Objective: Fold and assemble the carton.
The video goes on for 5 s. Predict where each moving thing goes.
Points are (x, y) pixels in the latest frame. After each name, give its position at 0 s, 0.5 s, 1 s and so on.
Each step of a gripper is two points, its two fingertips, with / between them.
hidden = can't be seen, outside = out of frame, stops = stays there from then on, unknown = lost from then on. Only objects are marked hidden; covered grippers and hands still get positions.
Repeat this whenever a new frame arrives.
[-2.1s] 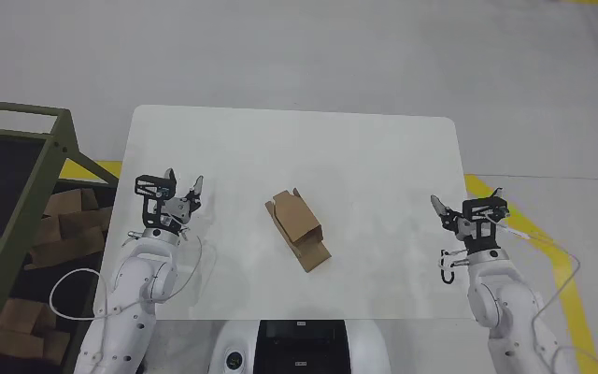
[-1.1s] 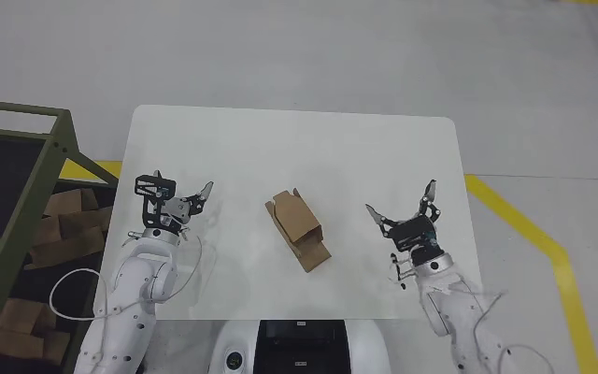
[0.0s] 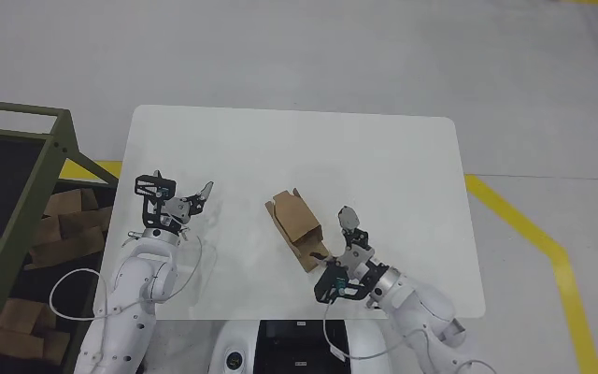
robot's right gripper: (309, 256)/(338, 208) (307, 260)/(335, 211) (304, 254)/(324, 209) (297, 255)/(305, 215) (296, 256)/(303, 216) (297, 253)/(307, 216) (299, 251)/(302, 214) (296, 244)/(296, 209) (292, 247)/(298, 210) (288, 242)/(292, 206) (291, 235)/(296, 200)

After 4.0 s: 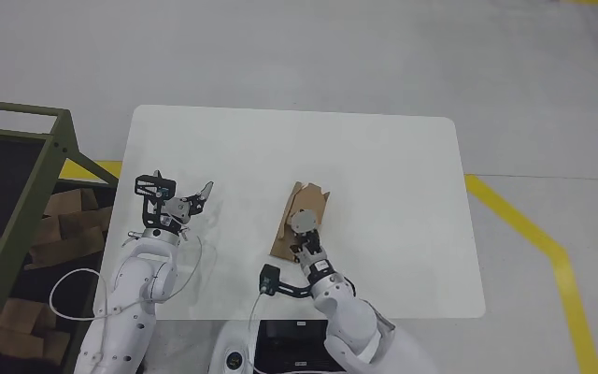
brown cardboard carton: (300, 220) (300, 220) (301, 220) (301, 220) (303, 217) (305, 215) (309, 205) (315, 190) (319, 180) stops
robot's left gripper: (158, 173)/(215, 185) (158, 173)/(215, 185) (158, 173)/(215, 185) (158, 173)/(215, 185) (158, 173)/(215, 185) (158, 173)/(215, 185) (165, 173)/(221, 187) (172, 171)/(224, 183) stops
robot's right gripper: (292, 247)/(298, 210) (288, 242)/(292, 206) (291, 235)/(296, 200) (294, 222)/(296, 205) (298, 213)/(298, 212) (300, 204)/(301, 204) (317, 186)/(318, 186) (322, 174)/(322, 174) (324, 162)/(325, 162) stops

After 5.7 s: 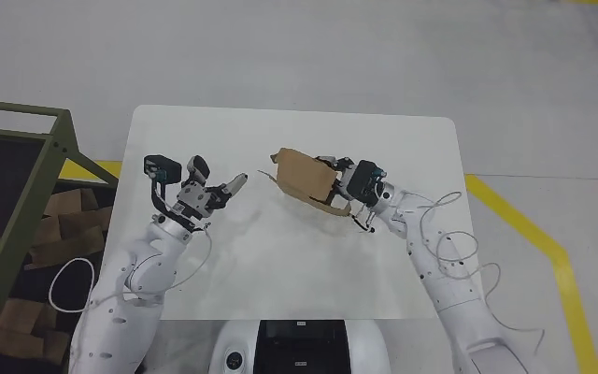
brown cardboard carton: (307, 180) (297, 192) (289, 197) (287, 194) (285, 194) (285, 194) (291, 194) (286, 195) (285, 185) (284, 177) (282, 183)
robot's left gripper: (203, 160)/(248, 179) (210, 162)/(253, 183) (214, 167)/(257, 188) (210, 161)/(251, 180) (185, 158)/(226, 172) (214, 169)/(256, 188) (222, 169)/(265, 189) (222, 169)/(264, 190) (213, 165)/(255, 183) (176, 148)/(226, 164) (201, 154)/(248, 169)
robot's right gripper: (310, 161)/(311, 161) (303, 177)/(303, 176) (290, 179)/(290, 179) (291, 176)/(291, 176) (289, 175)/(289, 174) (284, 179)/(285, 178) (286, 182)/(286, 181) (283, 181)/(284, 180) (287, 159)/(287, 158) (286, 160)/(286, 160) (275, 174)/(275, 174)

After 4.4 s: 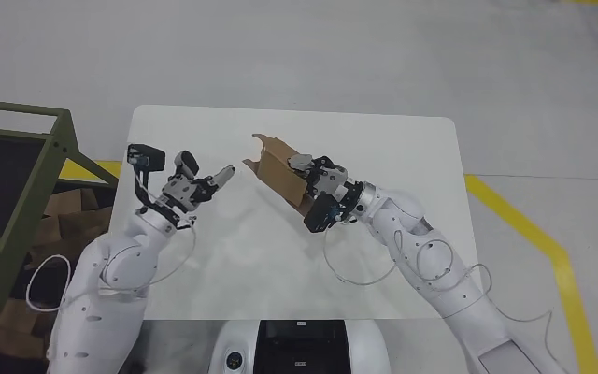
brown cardboard carton: (285, 176) (282, 182) (279, 186) (275, 189) (270, 201) (269, 209) (266, 208) (261, 207) (262, 205) (266, 204) (268, 203)
robot's left gripper: (191, 156)/(235, 171) (189, 153)/(237, 168) (210, 154)/(254, 169) (203, 153)/(248, 167) (188, 149)/(232, 159) (211, 153)/(252, 167) (218, 159)/(256, 179) (223, 162)/(261, 184) (205, 156)/(242, 174) (194, 155)/(234, 170) (193, 166)/(230, 177)
robot's right gripper: (286, 160)/(286, 160) (279, 169)/(279, 169) (274, 177)/(274, 176) (269, 180)/(269, 180) (265, 196)/(265, 196) (261, 207)/(261, 207) (260, 202)/(260, 201) (253, 203)/(253, 202) (254, 200)/(255, 200) (260, 199)/(261, 198) (264, 194)/(264, 194)

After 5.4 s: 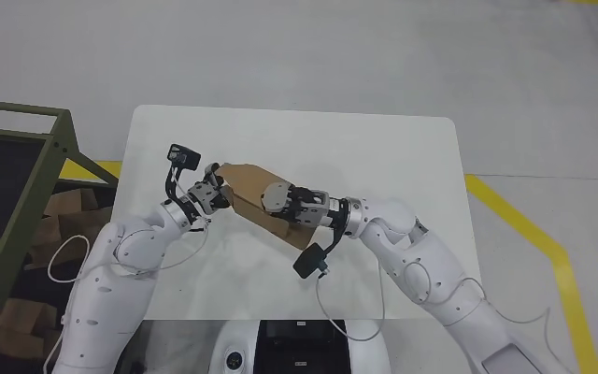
brown cardboard carton: (266, 203) (266, 203) (266, 204) (267, 206) (267, 209) (268, 211) (265, 210) (269, 205) (286, 189) (300, 191) (304, 193)
robot's left gripper: (220, 170)/(256, 188) (227, 170)/(262, 192) (219, 166)/(255, 185) (196, 158)/(231, 173) (195, 154)/(231, 172) (214, 166)/(249, 188) (225, 171)/(259, 198) (180, 158)/(213, 176) (155, 163)/(190, 180) stops
robot's right gripper: (260, 198)/(260, 198) (256, 199)/(257, 199) (257, 196)/(258, 196) (260, 199)/(260, 199) (257, 202)/(257, 202) (257, 203)/(257, 202) (253, 203)/(253, 203) (255, 201)/(255, 200) (275, 170)/(275, 169) (286, 172)/(286, 171) (286, 172)/(286, 171)

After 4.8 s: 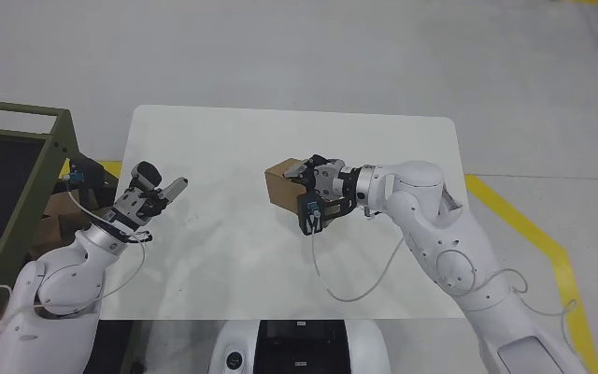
brown cardboard carton: (300, 191) (309, 196) (317, 201) (321, 202) (323, 201) (319, 201) (311, 204) stops
robot's left gripper: (153, 167)/(187, 183) (153, 167)/(187, 183) (153, 167)/(187, 183) (153, 167)/(187, 183) (153, 167)/(187, 183) (153, 167)/(187, 183) (153, 167)/(187, 183) (153, 167)/(187, 183) (168, 169)/(217, 201) (187, 174)/(240, 211) (218, 179)/(265, 218)
robot's right gripper: (286, 172)/(286, 171) (293, 179)/(293, 178) (299, 182)/(299, 181) (301, 191)/(300, 190) (305, 192)/(305, 192) (304, 196)/(304, 194) (296, 203)/(280, 152) (289, 172)/(288, 108) (320, 172)/(332, 108) (327, 173)/(341, 112) (327, 175)/(343, 115)

